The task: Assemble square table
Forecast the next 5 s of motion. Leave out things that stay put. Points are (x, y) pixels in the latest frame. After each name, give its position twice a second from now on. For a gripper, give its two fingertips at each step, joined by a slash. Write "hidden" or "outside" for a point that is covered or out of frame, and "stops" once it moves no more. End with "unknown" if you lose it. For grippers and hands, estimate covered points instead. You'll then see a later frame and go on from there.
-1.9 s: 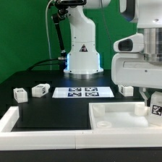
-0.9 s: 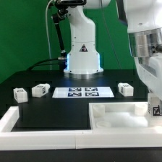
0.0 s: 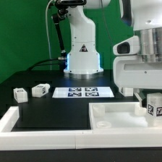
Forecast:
gripper: (147, 107)/outside (142, 109)/outside (148, 106)/outside (149, 105)/outside (150, 104)/(159, 107) (153, 103)/(154, 107) (153, 102)/(154, 109) (154, 81)/(160, 86) (154, 83)/(160, 88) (150, 78)/(159, 83) (150, 79)/(159, 84)

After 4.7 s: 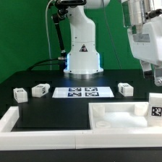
gripper: (150, 78)/(159, 83) (150, 79)/(159, 84) (150, 80)/(159, 85) (147, 76)/(161, 79) (149, 75)/outside (141, 78)/(157, 79) (142, 79)/outside (145, 82)/outside (142, 84)/outside (138, 83)/outside (128, 85)/(151, 84)

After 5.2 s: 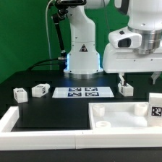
white table leg: (126, 89) (126, 89) (126, 89) (126, 89) (126, 89) (126, 89) (126, 89) (126, 89) (124, 81) (122, 73) (120, 66)
gripper: (127, 85)/(149, 83) (121, 82)/(142, 81) (121, 83)/(142, 83) (124, 84)/(144, 84) (124, 86)/(143, 84) (121, 86)/(139, 84) (118, 89)/(137, 87) (119, 91)/(134, 91) (122, 91)/(130, 91) (123, 83)/(131, 82) (118, 68)/(128, 68)

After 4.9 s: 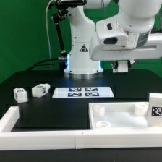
white table leg: (120, 67) (118, 62) (116, 67) (109, 74) (96, 71) (85, 68) (101, 82) (103, 84) (100, 96) (105, 103) (105, 106)
gripper: (117, 66)/(127, 66) (118, 64)/(128, 63) (111, 55)/(122, 55) (101, 59)/(114, 59) (97, 61)/(110, 62) (69, 50)/(84, 51) (93, 70)/(107, 69) (95, 71)/(108, 71) (93, 84)/(106, 84) (97, 91)/(111, 90) (97, 95)/(110, 94)

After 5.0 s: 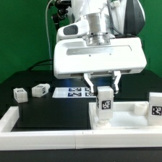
white table leg: (105, 106) (105, 109) (105, 110) (105, 110) (105, 110) (105, 110) (105, 110) (105, 110) (103, 109) (102, 110) (104, 110)
gripper: (97, 95)/(110, 94) (98, 98)/(112, 97) (91, 100)/(119, 99) (90, 101)/(120, 99) (89, 94)/(120, 90) (97, 97)/(127, 90) (97, 102)/(127, 94) (87, 106)/(117, 99) (93, 106)/(111, 102) (95, 105)/(108, 104) (101, 104)/(108, 107)

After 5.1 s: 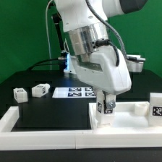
gripper: (102, 104)/(108, 107) (100, 102)/(116, 106) (94, 103)/(122, 103) (90, 107)/(121, 102) (97, 106)/(111, 105) (99, 105)/(105, 107) (96, 104)/(110, 107) (92, 106)/(119, 104) (94, 108)/(119, 103) (96, 107)/(109, 106) (98, 106)/(105, 108)

